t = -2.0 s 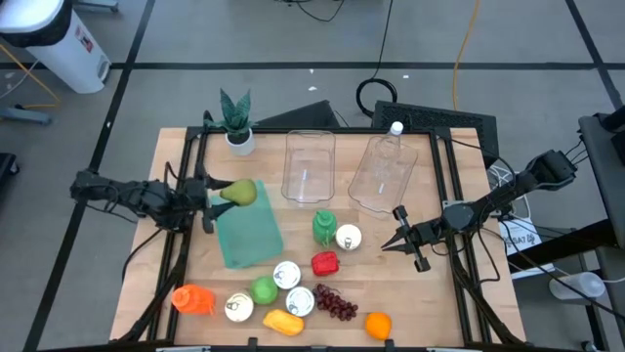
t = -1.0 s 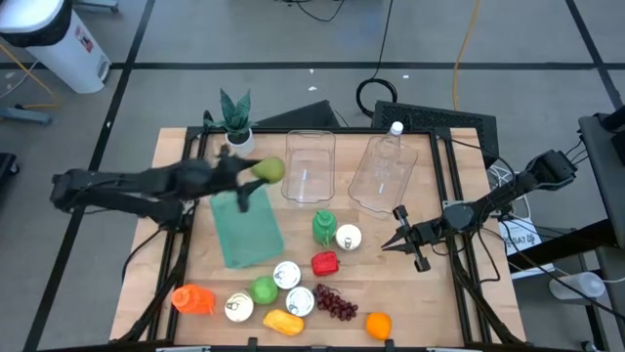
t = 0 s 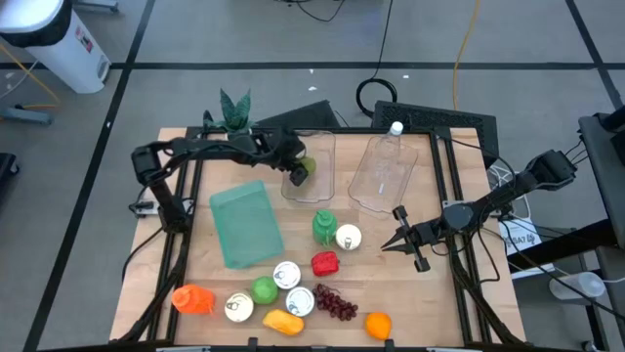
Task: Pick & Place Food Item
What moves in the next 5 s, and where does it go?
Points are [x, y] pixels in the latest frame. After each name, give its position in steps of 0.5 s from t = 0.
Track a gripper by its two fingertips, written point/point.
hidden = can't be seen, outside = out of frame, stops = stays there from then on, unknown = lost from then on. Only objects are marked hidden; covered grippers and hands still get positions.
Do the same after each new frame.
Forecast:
green pear: [305, 165] [304, 171] [299, 175] stops
robot's left gripper: [298, 160]/[306, 170] [299, 162]/[309, 176] [297, 150]/[305, 168] [254, 188]/[254, 193] [245, 202]/[244, 206] stops
robot's right gripper: [382, 250]/[381, 248] [382, 250]/[381, 248] [382, 250]/[381, 248] [382, 250]/[381, 249] [382, 249]/[381, 248] [382, 249]/[381, 248] [382, 249]/[381, 248] [378, 242]/[378, 240] [361, 246]/[361, 246] [357, 263]/[355, 258] [351, 259]/[348, 250]

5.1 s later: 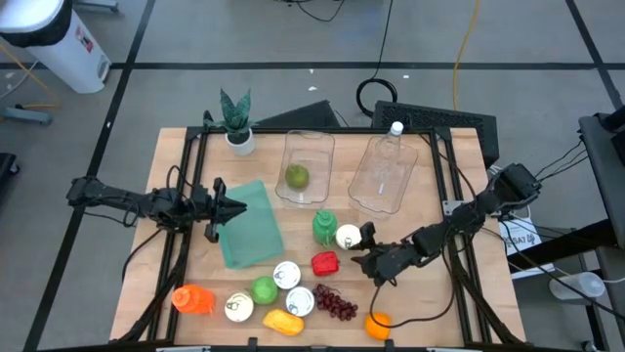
pull-tab tin can: [348, 238] [348, 238] [348, 236] [348, 246] [350, 259] [353, 264] [355, 261] stops
robot's left gripper: [246, 206]/[246, 209] [246, 206]/[246, 209] [246, 206]/[246, 209] [246, 206]/[246, 209] [246, 206]/[246, 209] [246, 206]/[246, 209] [246, 206]/[246, 209] [246, 206]/[246, 209] [246, 206]/[246, 209] [246, 208]/[245, 211] [263, 218]/[262, 221]
robot's right gripper: [350, 258]/[348, 249] [351, 251]/[350, 242] [352, 254]/[350, 246] [354, 259]/[353, 252] [362, 276]/[360, 269] [367, 273]/[365, 269] [368, 270]/[367, 265] [365, 263]/[365, 263] [360, 271]/[360, 271] stops

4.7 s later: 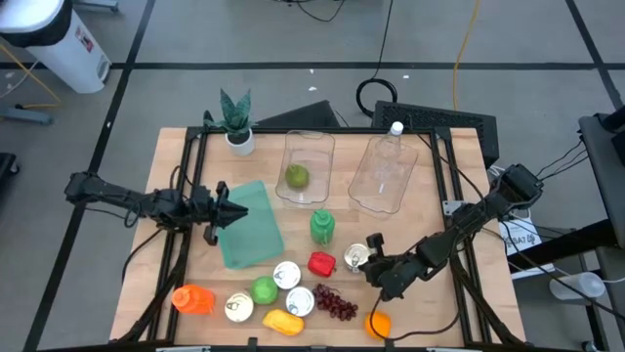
robot's left gripper: [248, 210]/[247, 214] [282, 232]/[282, 236] [320, 266]/[319, 271] [343, 265]/[341, 285] [347, 259]/[344, 286] [349, 250]/[347, 277] stops
robot's right gripper: [359, 268]/[359, 268] [357, 269]/[357, 269] [357, 265]/[357, 265] [354, 266]/[354, 266] [353, 264]/[353, 264] [349, 261]/[349, 261] [353, 262]/[353, 262] [369, 262]/[369, 262] [371, 261]/[371, 261] [360, 265]/[360, 264] [360, 264]/[360, 264]

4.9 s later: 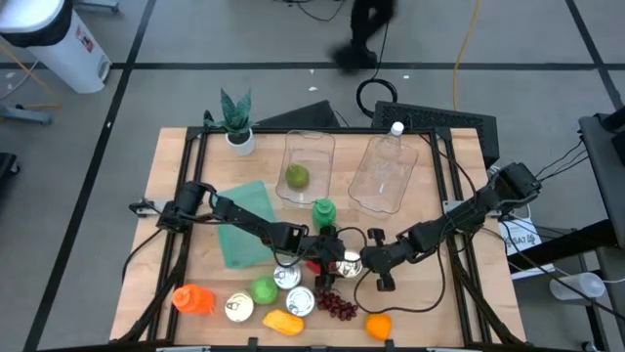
pull-tab tin can: [349, 263] [351, 263] [353, 263] [356, 261] [354, 258] [348, 259] [341, 263] [330, 269] [329, 269] [331, 271] [323, 270]
red bell pepper: [319, 264] [319, 264] [319, 264] [319, 264] [316, 260] hidden hidden hidden hidden [306, 255] hidden
robot's left gripper: [347, 249]/[345, 274] [349, 249]/[346, 274] [353, 251]/[351, 274] [355, 249]/[352, 273] [361, 252]/[358, 278] [358, 250]/[355, 276] [352, 258]/[340, 282] [343, 261]/[325, 279] [345, 258]/[328, 274] [342, 271]/[331, 280] [345, 277]/[336, 286]

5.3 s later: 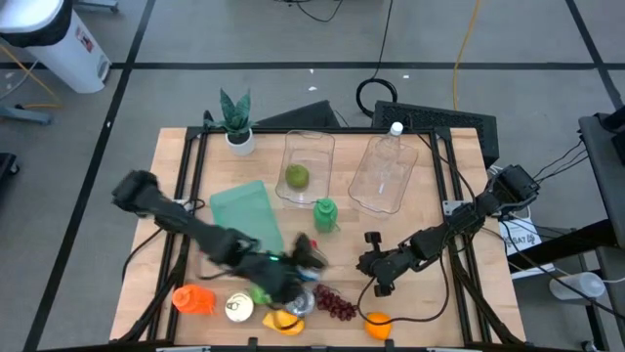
pull-tab tin can: [311, 264] [256, 209] [255, 206] [259, 210] [259, 212] hidden hidden hidden hidden [245, 223] [245, 224]
robot's left gripper: [323, 263]/[317, 274] [261, 197]/[265, 209] [259, 188]/[264, 198] [248, 190]/[253, 199] [255, 196]/[262, 210] [260, 199]/[267, 219] [264, 206]/[271, 227] [260, 208]/[268, 227] [264, 207]/[272, 224] [272, 247]/[271, 254] [259, 229]/[258, 233]
robot's right gripper: [356, 268]/[356, 268] [352, 283]/[352, 283] [353, 282]/[353, 282] [355, 284]/[354, 283] [354, 284]/[354, 283] [354, 284]/[354, 283] [354, 284]/[354, 283] [354, 284]/[354, 283] [354, 284]/[354, 283] [353, 284]/[353, 284] [344, 281]/[344, 281]

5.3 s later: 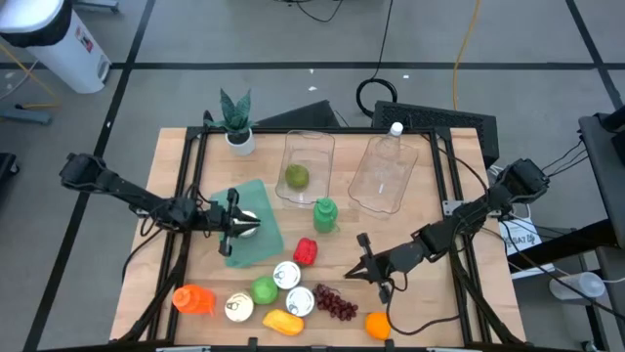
robot's left gripper: [260, 221]/[259, 225] [251, 213]/[252, 217] [250, 216]/[251, 220] [264, 208]/[264, 211] [253, 202]/[253, 205] stops
robot's right gripper: [344, 277]/[344, 277] [376, 253]/[376, 253] [383, 236]/[383, 236] [379, 241]/[379, 240] [379, 239]/[379, 239] [376, 225]/[376, 224] [358, 232]/[358, 218] [329, 230]/[332, 201] [321, 223]/[324, 195] [321, 220]/[325, 194] [321, 217]/[326, 192]

